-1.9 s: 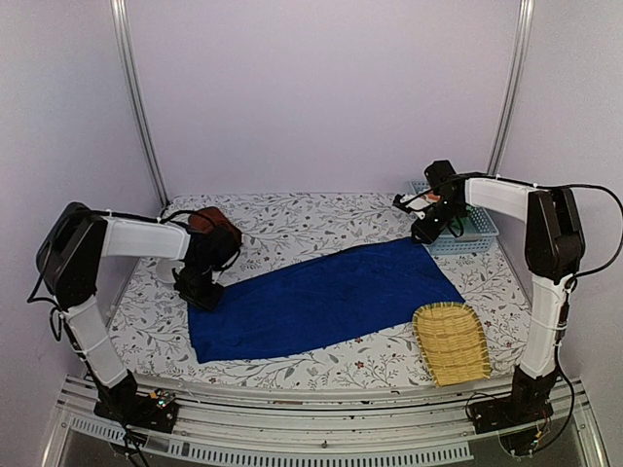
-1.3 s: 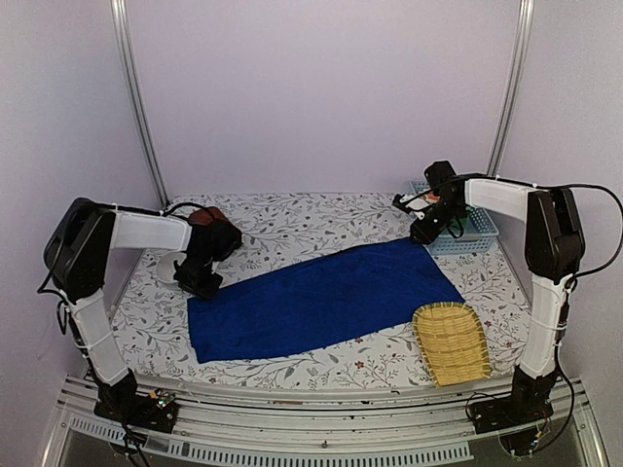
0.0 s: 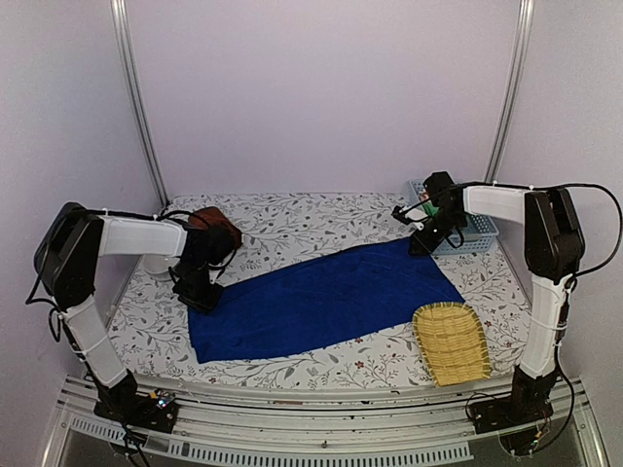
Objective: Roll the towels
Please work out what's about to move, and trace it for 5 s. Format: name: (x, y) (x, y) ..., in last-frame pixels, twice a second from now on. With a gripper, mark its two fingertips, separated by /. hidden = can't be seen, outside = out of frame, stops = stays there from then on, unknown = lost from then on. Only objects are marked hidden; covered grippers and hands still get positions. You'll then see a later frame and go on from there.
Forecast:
robot's left gripper: (195, 308)/(207, 313) (192, 305)/(202, 310) (196, 300)/(196, 300) (183, 275)/(189, 278) (192, 274)/(201, 277) (201, 281)/(203, 282) (190, 287)/(194, 288) (189, 284)/(195, 285) (213, 333)/(213, 333) (208, 364)/(208, 364) (202, 380)/(202, 380)
robot's right gripper: (410, 254)/(414, 250) (409, 254)/(414, 250) (409, 254)/(414, 250) (408, 242)/(412, 238) (407, 236)/(410, 233) (409, 243)/(411, 241) (409, 234)/(410, 232) (403, 235)/(406, 231) (420, 245)/(423, 242) (441, 266)/(444, 263) (441, 259)/(443, 256)

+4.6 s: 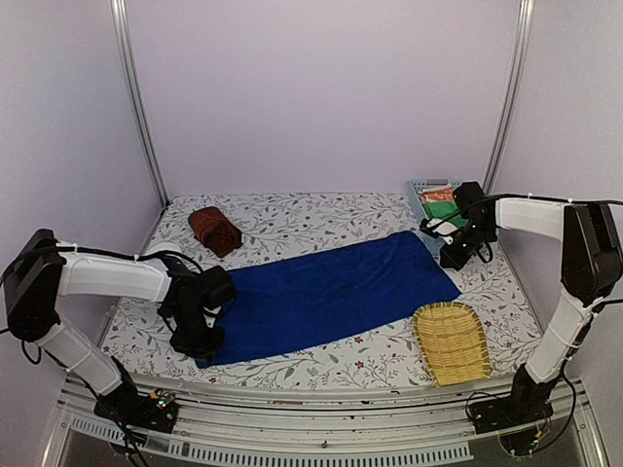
robot's left gripper: (207, 366)/(207, 366) (200, 383)/(201, 383) (194, 320)/(210, 318) (178, 293)/(191, 289) (176, 296)/(189, 292) (173, 289)/(185, 285) (181, 290)/(188, 287) (179, 291)/(188, 288) (180, 295)/(185, 292) (186, 291)/(190, 288) (184, 290)/(184, 290)
robot's right gripper: (441, 266)/(444, 263) (440, 254)/(443, 251) (416, 221)/(420, 217) (400, 231)/(404, 227) (400, 233)/(406, 228) (397, 237)/(403, 232) (389, 223)/(396, 217) (390, 225)/(396, 219) (390, 225)/(396, 219) (389, 230)/(396, 225) (388, 233)/(394, 228)

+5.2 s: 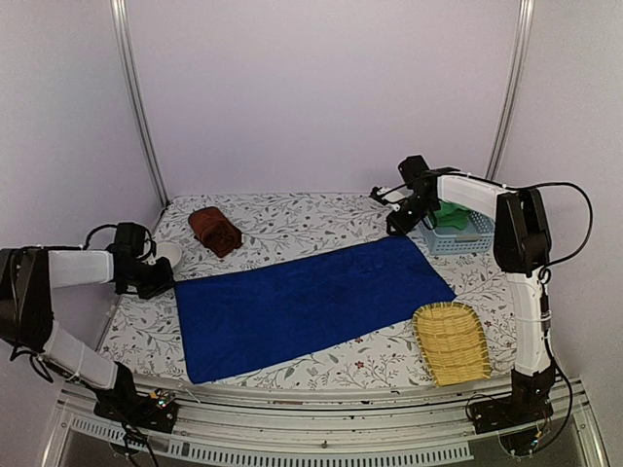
blue towel: (307, 306) (304, 306) (302, 306) (302, 306) (300, 301) (297, 292) (297, 294) (297, 301) (298, 308) (301, 311) (303, 314)
robot's left gripper: (174, 284)/(174, 284) (166, 289)/(166, 289) (164, 289)/(164, 289) (165, 289)/(165, 289) (166, 287)/(166, 287) (162, 269)/(162, 269) (162, 273)/(162, 273) (164, 280)/(164, 280) (165, 300)/(165, 300) (168, 313)/(168, 313) (171, 327)/(171, 327)
robot's right gripper: (388, 233)/(394, 228) (384, 238)/(390, 233) (390, 237)/(395, 231) (389, 236)/(393, 232) (391, 233)/(392, 233) (394, 219)/(395, 219) (403, 217)/(404, 217) (421, 229)/(422, 229) (427, 247)/(428, 246) (432, 266)/(432, 265) (438, 272)/(438, 271)

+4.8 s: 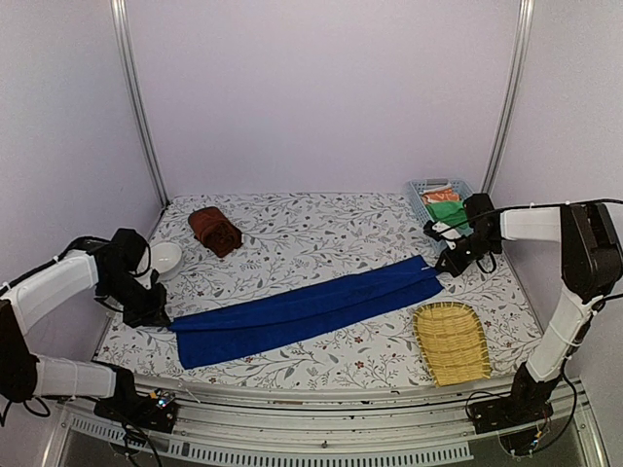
robot's left gripper: (170, 324)/(170, 324) (173, 332)/(173, 332) (178, 342)/(178, 342) (177, 345)/(177, 345) (174, 343)/(180, 342) (170, 322)/(182, 321) (168, 320)/(184, 318) (178, 325)/(184, 324) (175, 321)/(175, 321) stops
robot's right gripper: (437, 268)/(438, 268) (439, 276)/(440, 276) (440, 280)/(441, 279) (441, 281)/(442, 280) (441, 281)/(444, 277) (438, 244)/(442, 240) (422, 242)/(426, 238) (416, 244)/(421, 239) (414, 255)/(418, 248) (413, 261)/(417, 255) (411, 262)/(415, 256)

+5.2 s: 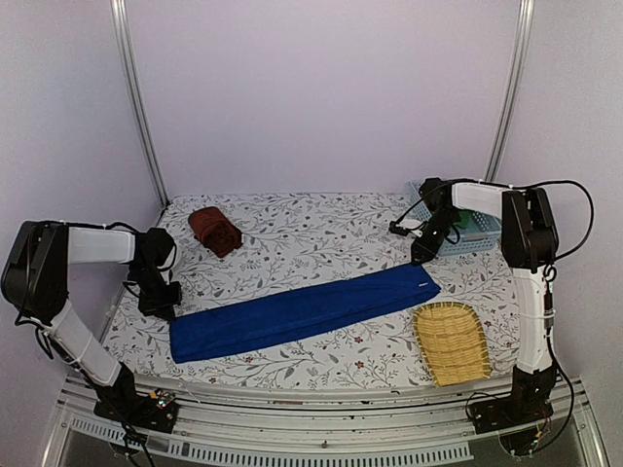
blue towel: (302, 312) (299, 305) (293, 271) (291, 258) (295, 288) stops
robot's left gripper: (173, 319)/(173, 319) (173, 315)/(173, 315) (154, 271)/(154, 271) (137, 261)/(137, 261) (149, 285)/(149, 285) (166, 284)/(166, 284) (159, 278)/(168, 274) (185, 278)/(190, 276) (190, 316)/(193, 315) (186, 338)/(189, 337) (182, 330)/(188, 328)
robot's right gripper: (413, 265)/(417, 258) (413, 263)/(413, 262) (424, 212)/(425, 211) (437, 216)/(438, 215) (436, 232)/(436, 231) (414, 226)/(415, 225) (406, 229)/(411, 225) (412, 226)/(418, 222) (409, 254)/(414, 250) (410, 245)/(416, 240) (405, 241)/(414, 236)

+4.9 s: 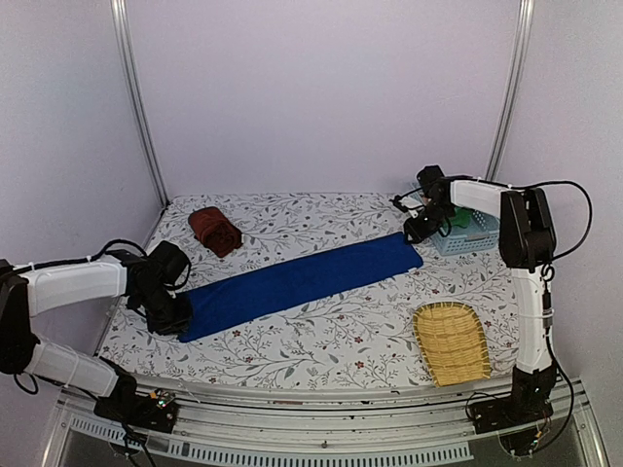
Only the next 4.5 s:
blue towel: (295, 283) (295, 283) (295, 283) (295, 283) (300, 282) (310, 277) (329, 269) (333, 266) (325, 268) (313, 273)
robot's left gripper: (182, 331)/(188, 329) (179, 326)/(187, 324) (178, 325)/(186, 323) (178, 324)/(186, 322) (180, 317)/(187, 315) (180, 319)/(188, 318) (181, 316)/(189, 315) (182, 315)/(191, 314) (183, 316)/(191, 316) (190, 321)/(198, 320)
robot's right gripper: (405, 242)/(414, 237) (405, 247)/(414, 242) (402, 247)/(407, 245) (404, 245)/(406, 245) (414, 234)/(415, 234) (418, 218)/(419, 218) (431, 199)/(432, 199) (425, 196)/(426, 195) (370, 224)/(371, 224) (317, 245)/(318, 245)

